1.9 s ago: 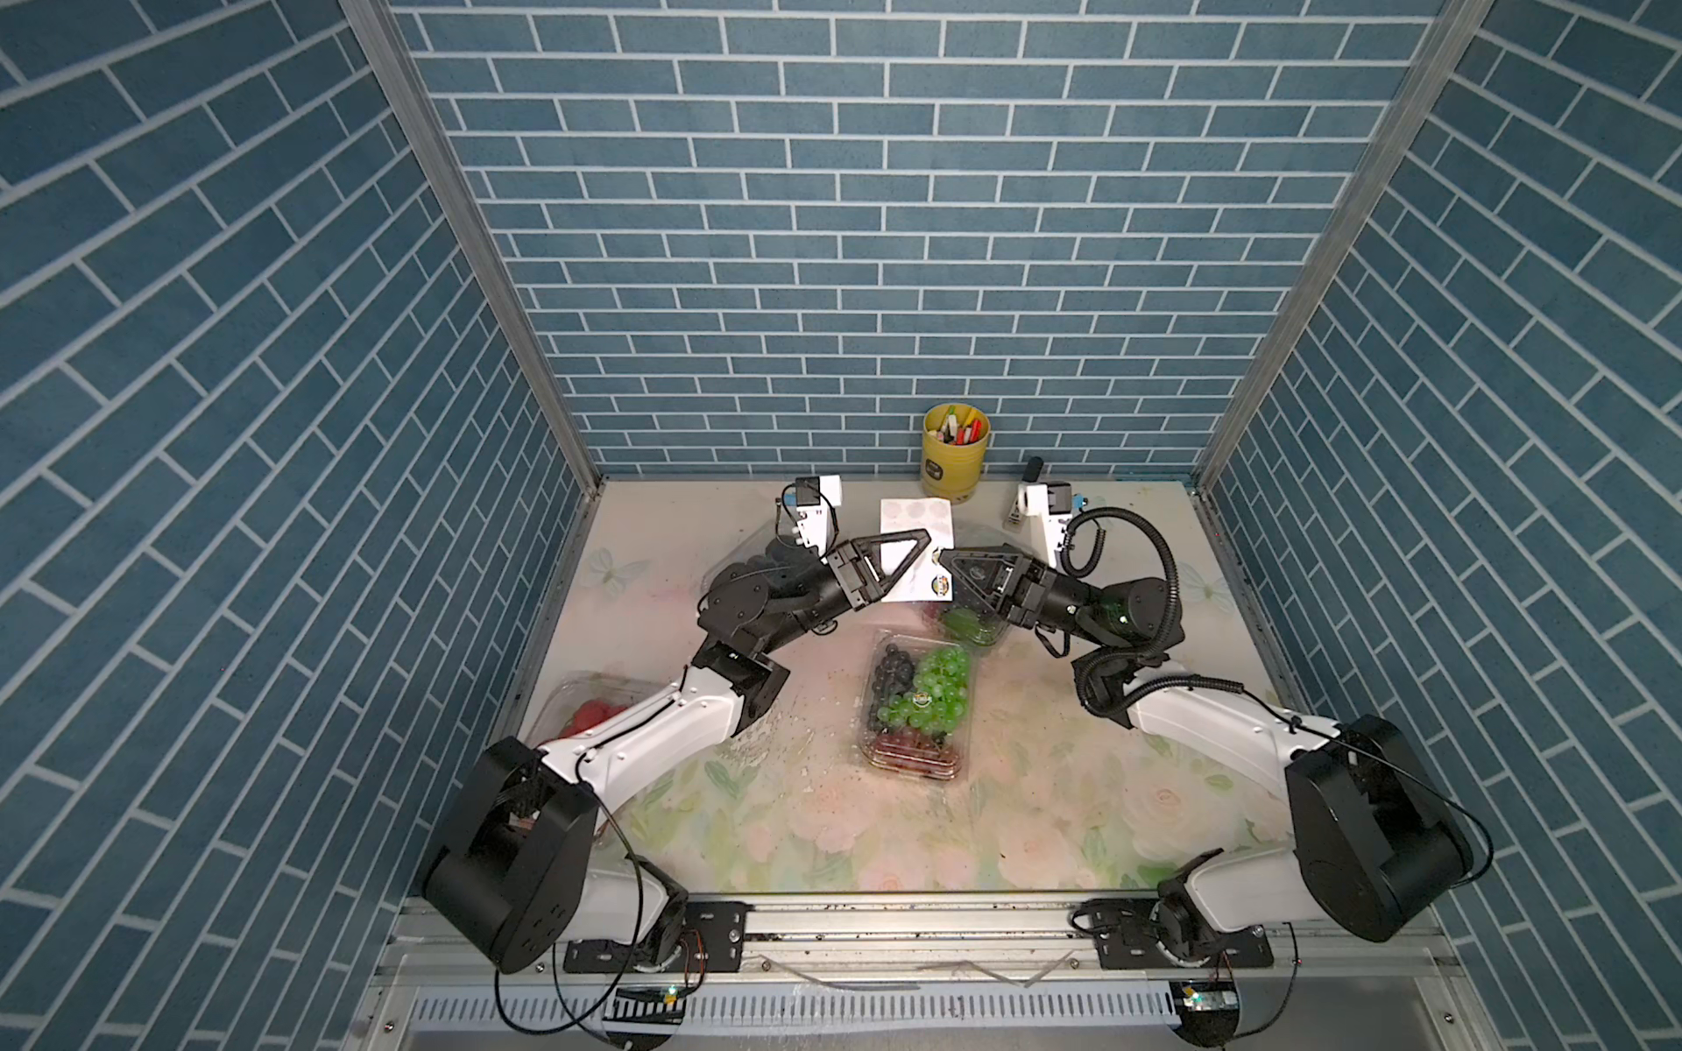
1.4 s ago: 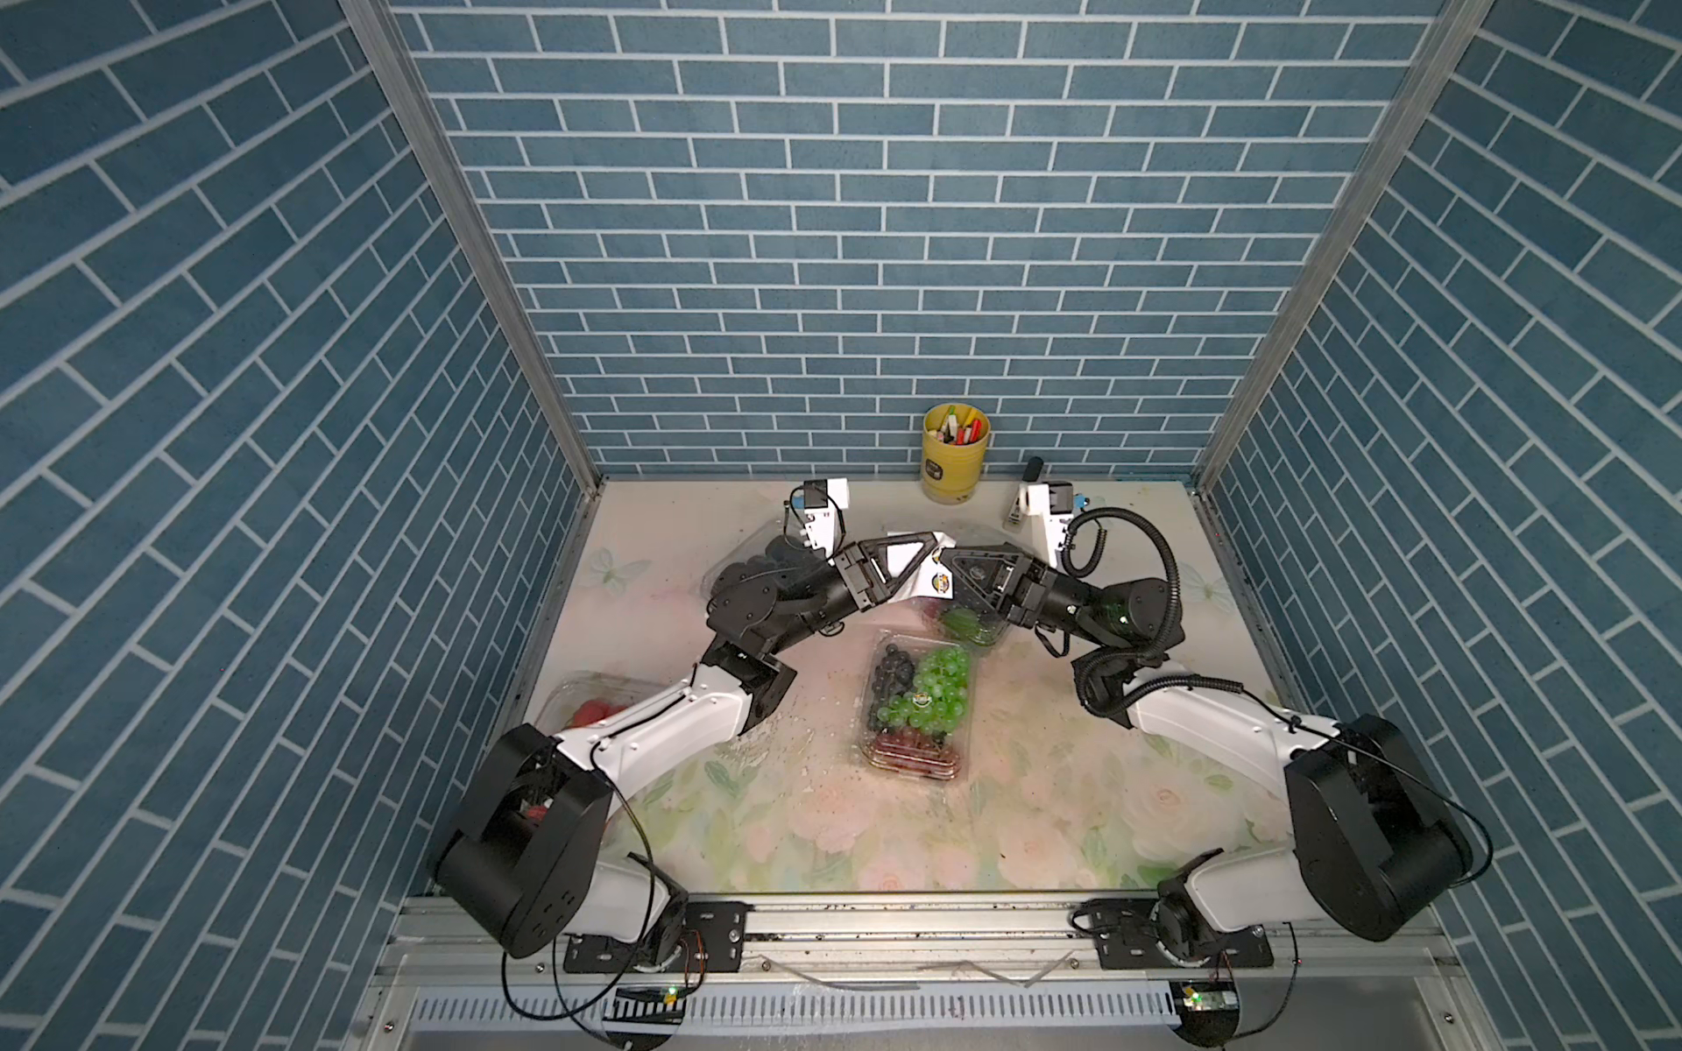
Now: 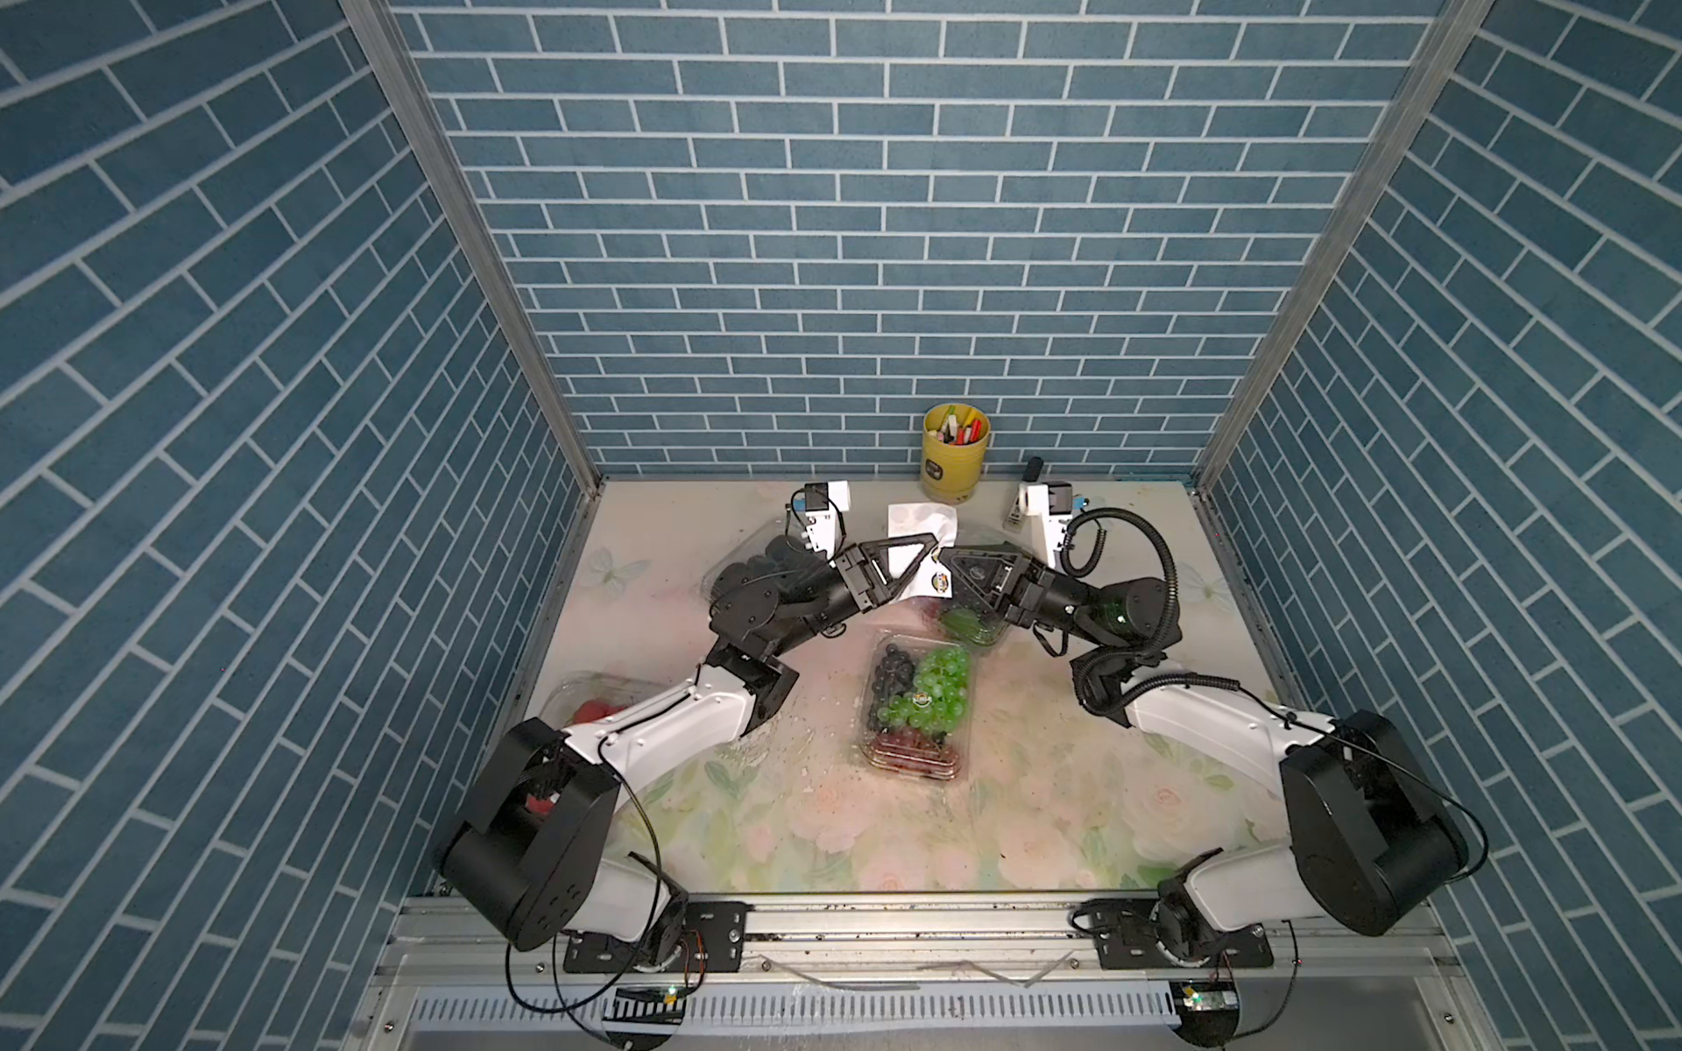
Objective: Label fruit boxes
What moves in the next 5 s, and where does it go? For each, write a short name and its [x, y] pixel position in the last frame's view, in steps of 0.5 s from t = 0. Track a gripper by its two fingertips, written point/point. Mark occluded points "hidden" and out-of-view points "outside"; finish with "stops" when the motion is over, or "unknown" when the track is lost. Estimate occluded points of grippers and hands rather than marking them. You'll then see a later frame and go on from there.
white sticker sheet: [920, 552] [920, 554] [921, 554] [923, 554] [925, 554] [921, 555] [897, 562] [873, 574] stops
small round sticker: [943, 557] [942, 557] [942, 557] [944, 557] [946, 557] [942, 560] [920, 573] [894, 583] stops
robot's left gripper: [935, 540]/[935, 540] [933, 540]/[933, 540] [935, 545]/[935, 545] [940, 548]/[940, 548] [941, 548]/[941, 548] [940, 549]/[940, 549] [908, 553]/[909, 553] [888, 571]/[889, 572] stops
robot's right gripper: [941, 553]/[941, 553] [941, 553]/[941, 553] [942, 553]/[942, 553] [943, 553]/[943, 553] [943, 553]/[943, 553] [943, 553]/[943, 553] [972, 561]/[972, 554] [935, 570]/[943, 568] [902, 578]/[915, 577] [887, 584]/[901, 582] [888, 586]/[902, 585]

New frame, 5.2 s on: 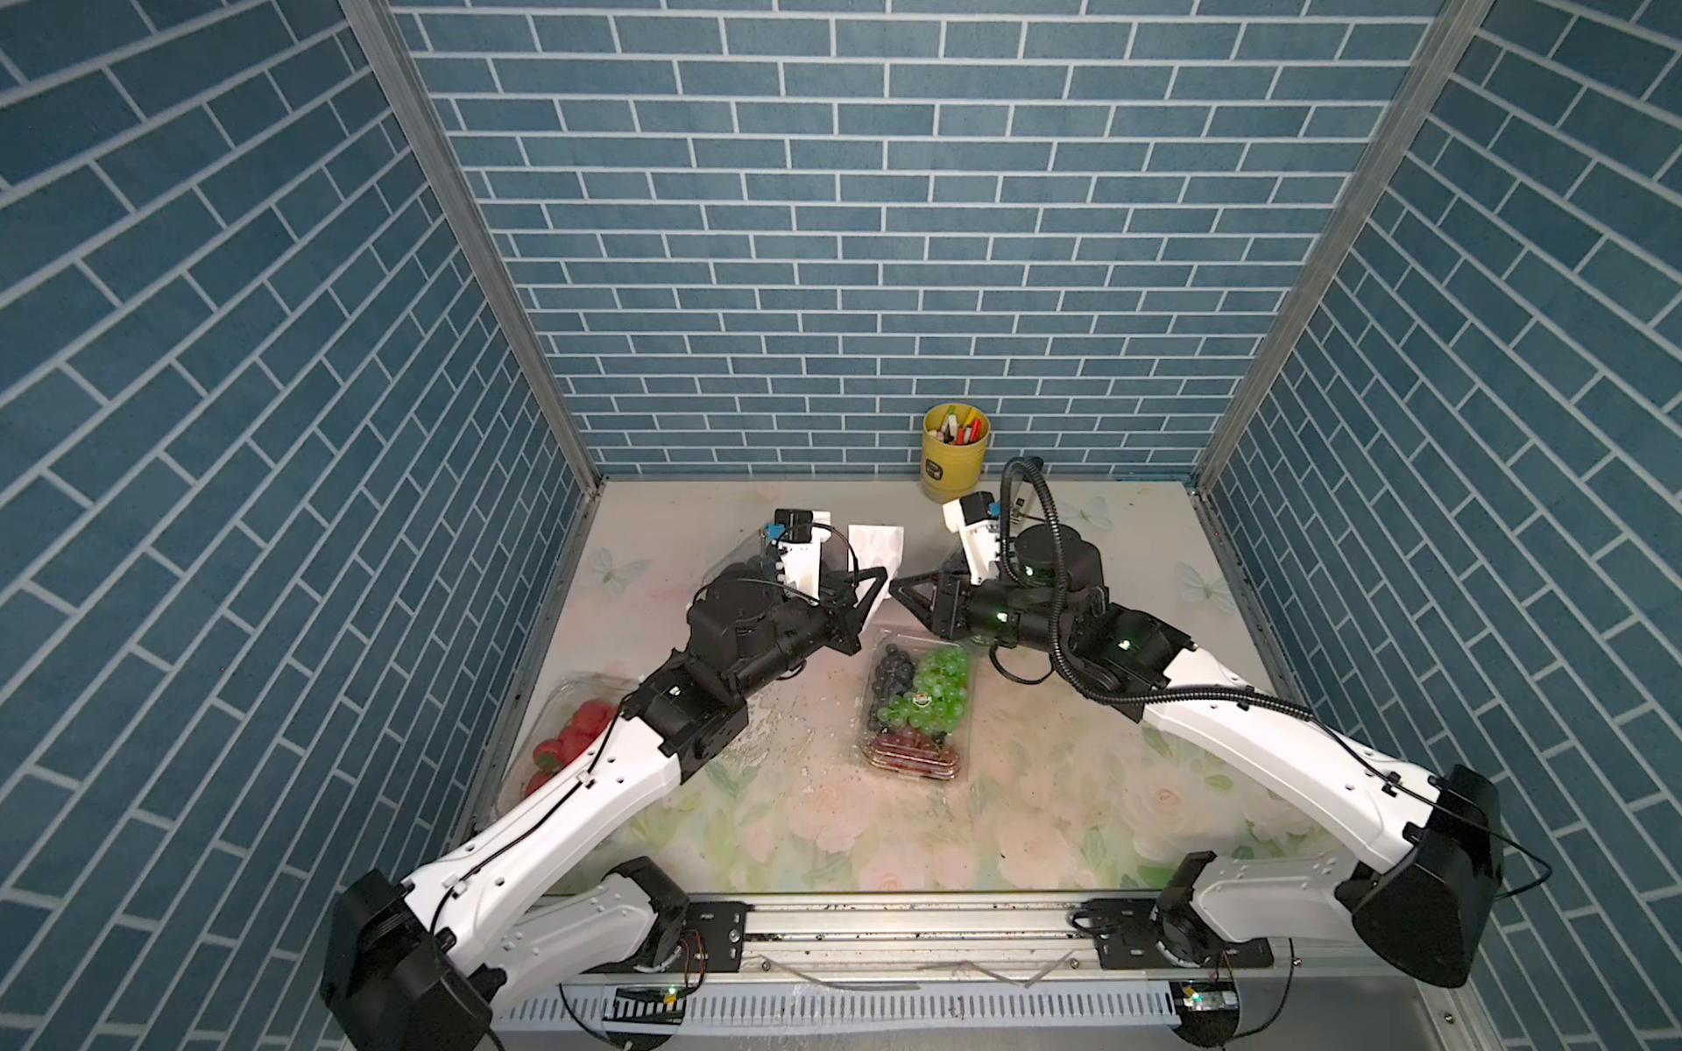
white sticker sheet: [873, 578] [873, 578] [859, 573] [857, 574] [863, 575] [865, 575] [865, 574] [858, 573] [800, 549] [728, 518] hidden
small round sticker: [888, 583] [886, 583] [878, 583] [875, 584] [878, 585] [878, 583] [876, 582] [872, 585] [890, 592] [921, 597] [939, 600]
robot's left gripper: [884, 572]/[886, 573] [885, 572]/[886, 573] [872, 566]/[873, 567] [873, 570]/[874, 570] [876, 571]/[878, 572] [876, 570]/[878, 570] [877, 570]/[878, 570] [874, 568]/[875, 568] [837, 552]/[839, 552] [732, 528]/[733, 528] [694, 529]/[695, 528]
robot's right gripper: [890, 587]/[899, 586] [886, 585]/[886, 585] [889, 595]/[889, 595] [889, 590]/[898, 588] [874, 589]/[884, 586] [875, 586]/[880, 585] [874, 585]/[877, 585] [875, 579]/[875, 579] [901, 594]/[901, 594] [930, 592]/[930, 592] [950, 594]/[950, 594]

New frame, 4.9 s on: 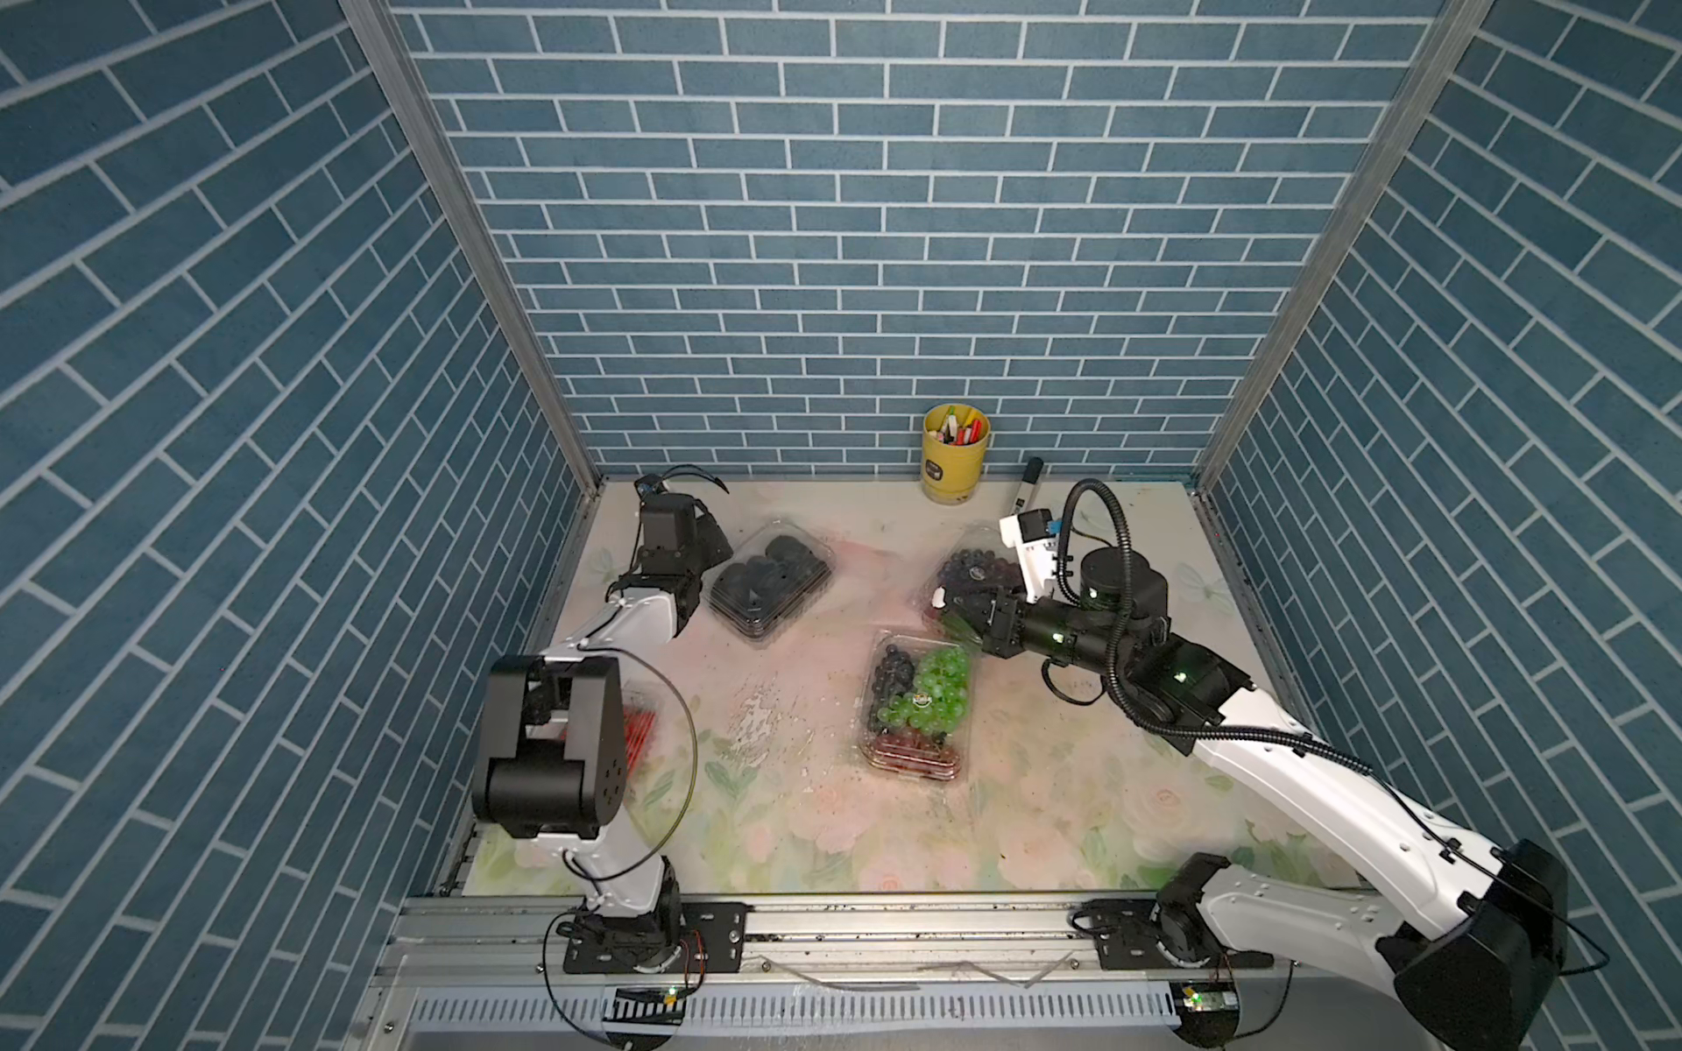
clear box of dark berries: [770, 583] [770, 583] [825, 591] [849, 586] stops
robot's left gripper: [700, 529]/[702, 528] [715, 538]/[717, 538] [773, 587]/[774, 586] [762, 585]/[764, 585] [729, 586]/[730, 585] stops
robot's right gripper: [947, 594]/[947, 594] [952, 596]/[952, 596] [948, 604]/[948, 604] [912, 565]/[912, 565] [868, 545]/[869, 545] [855, 563]/[856, 563] [850, 571]/[851, 571] [841, 578]/[848, 577] [830, 582]/[841, 580] [824, 585]/[835, 583] [835, 577]/[847, 575]

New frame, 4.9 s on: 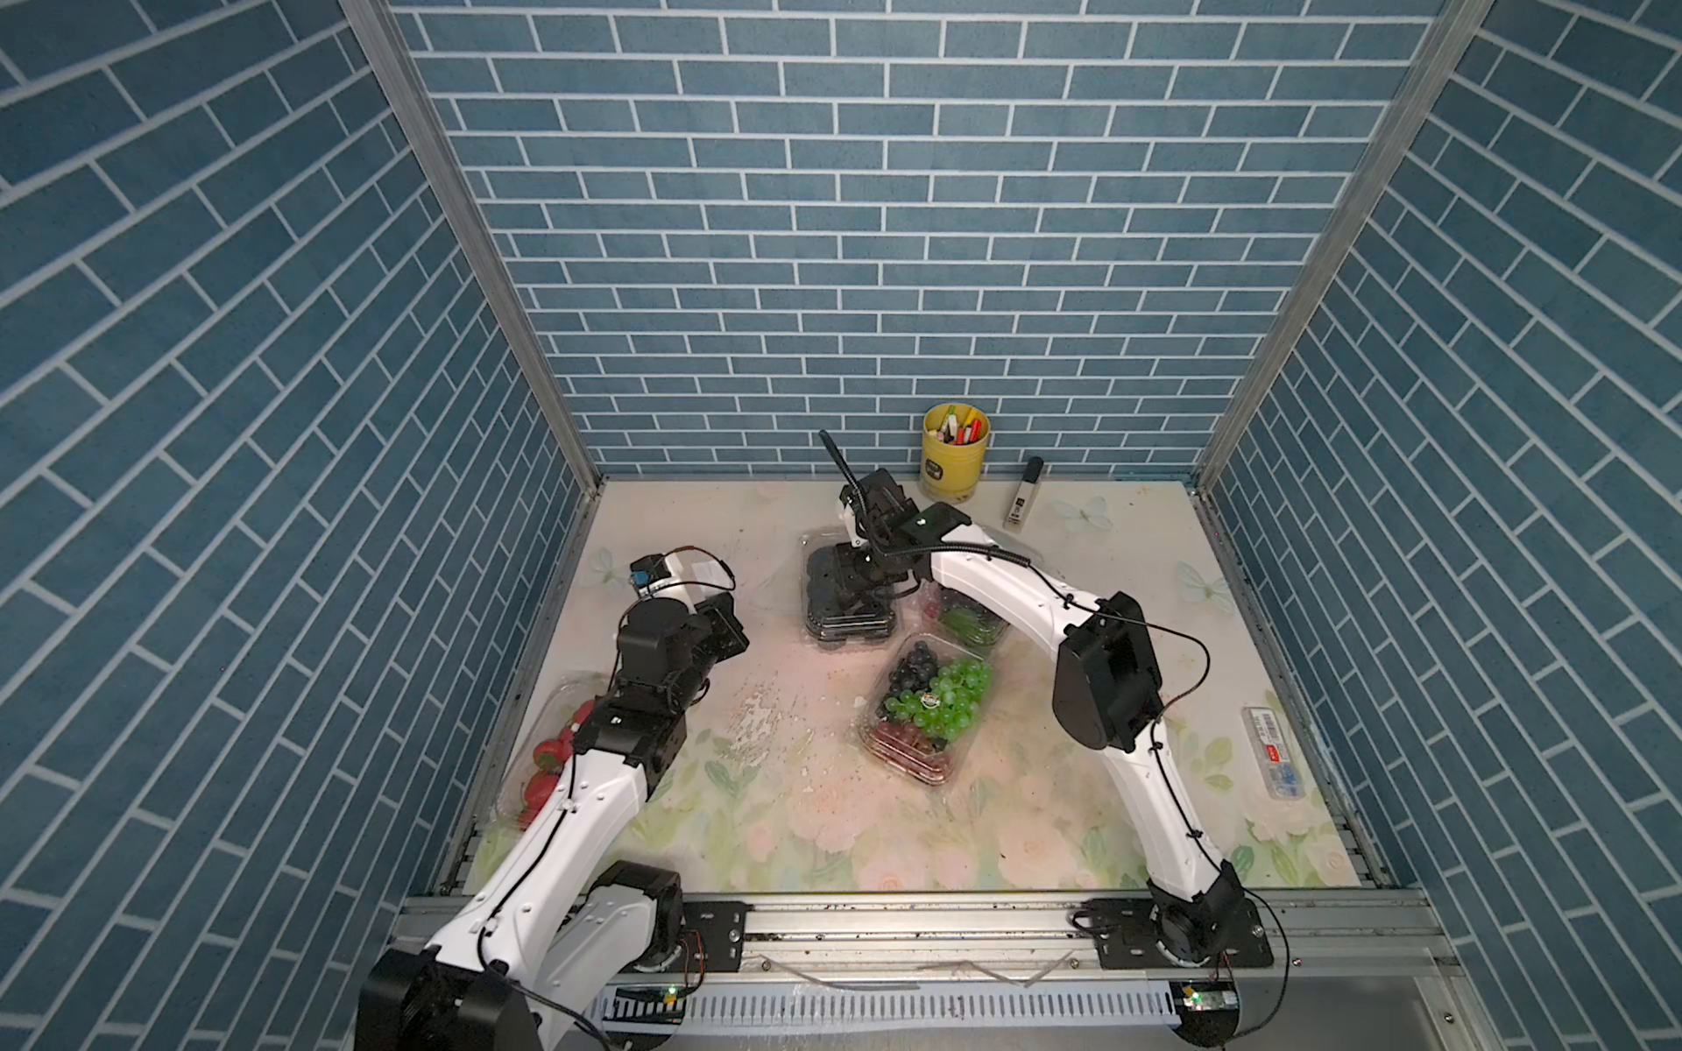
white sticker sheet: [675, 583] [675, 583] [683, 583] [783, 575] [857, 573] [862, 562] [892, 573] [921, 584] [937, 591] [943, 595] [949, 599]
robot's left gripper: [730, 597]/[731, 596] [730, 597]/[731, 596] [735, 595]/[736, 594] [798, 569]/[799, 568] [868, 564]/[869, 564] [874, 553]/[874, 553] [860, 561]/[868, 557] [696, 612]/[761, 583] [510, 727]/[572, 665] [486, 790]/[533, 719] [548, 776]/[580, 707]
robot's right gripper: [834, 578]/[845, 576] [830, 584]/[841, 582] [832, 593]/[844, 591] [894, 573]/[910, 573] [886, 559]/[893, 558] [881, 559]/[883, 559] [897, 565]/[897, 565] [933, 581]/[933, 581] [954, 597]/[954, 597] stops

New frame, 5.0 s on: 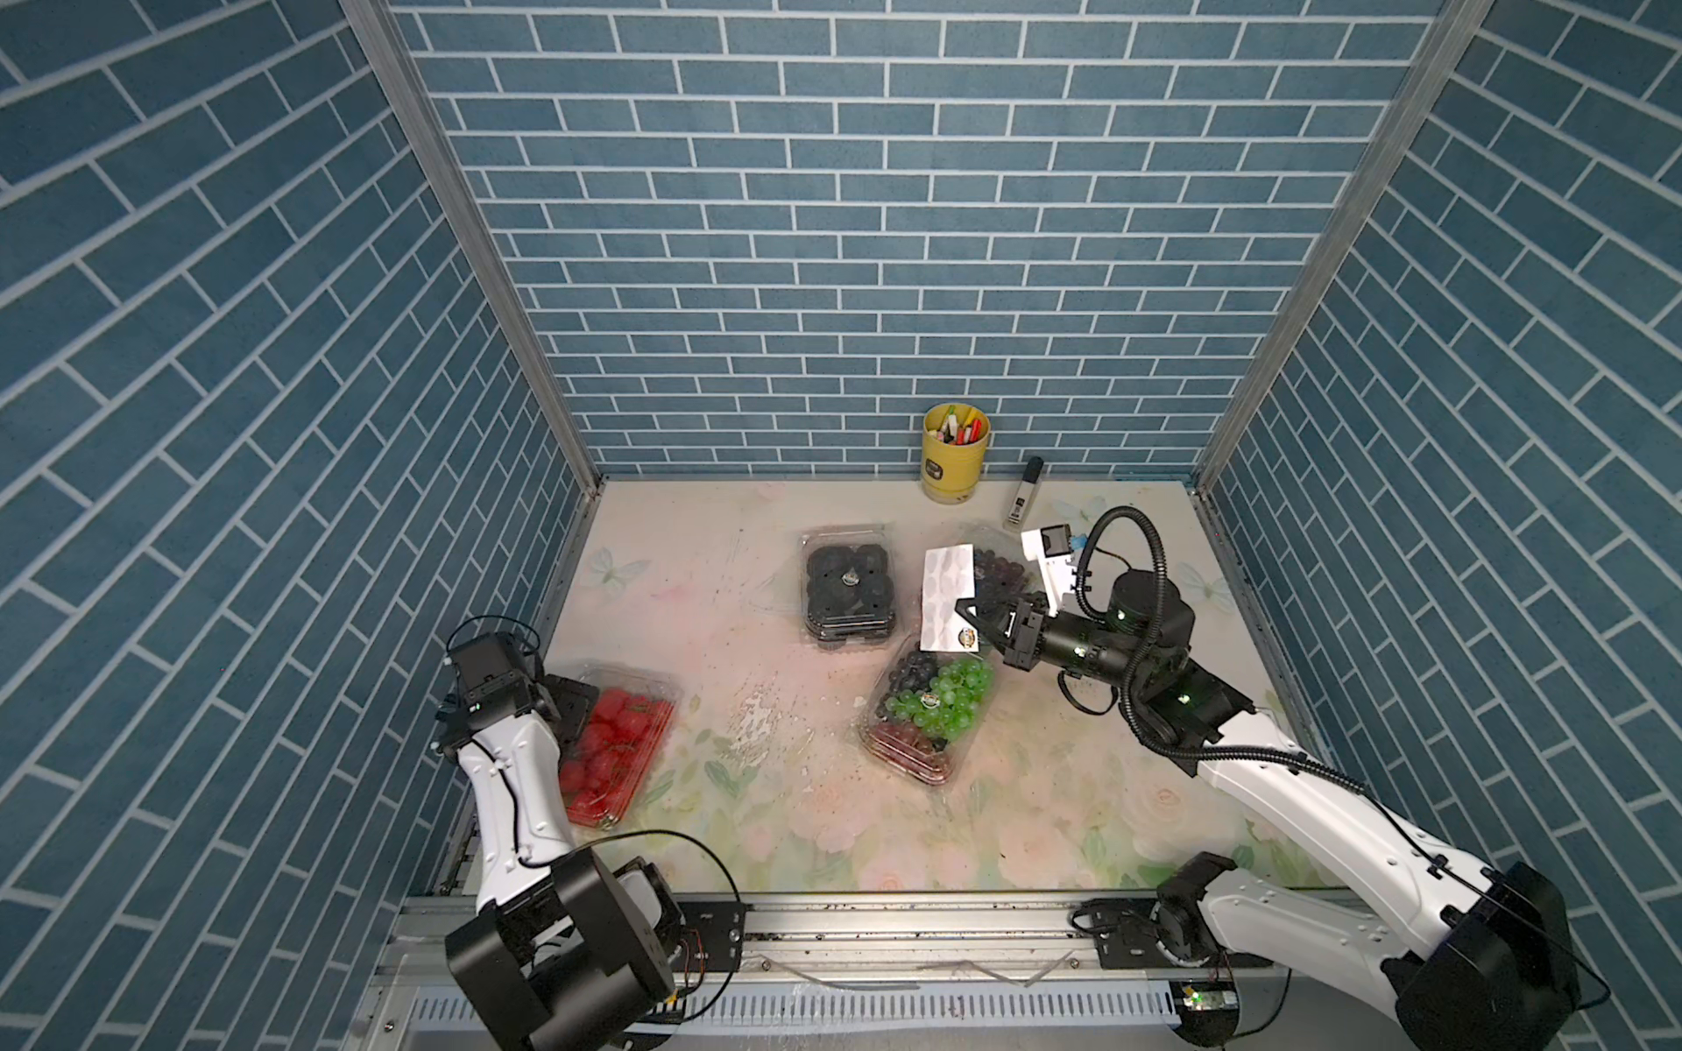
white sticker sheet: [949, 599] [949, 599] [948, 599] [946, 599] [945, 602] [944, 604] [934, 595] [907, 542] [879, 527] [865, 531] [861, 531]
clear box of strawberries: [605, 746] [654, 720] [666, 722] [746, 738] [782, 733] [818, 729] stops
robot's left gripper: [548, 776]/[580, 707] [578, 736]/[617, 668] [542, 747]/[587, 687] [661, 742]/[700, 686] [719, 720]/[754, 666] [760, 710]/[797, 658] [756, 618]/[809, 585] [816, 576]/[856, 570] [852, 566]/[873, 563] [861, 556]/[869, 555] [867, 555]/[871, 555]
robot's right gripper: [958, 604]/[958, 604] [958, 605]/[958, 605] [958, 605]/[958, 605] [955, 606]/[955, 606] [953, 608]/[953, 608] [952, 609]/[952, 609] [944, 601]/[944, 601] [909, 538]/[909, 538] [899, 529]/[899, 530] [883, 538]/[883, 538] [878, 539]/[877, 539]

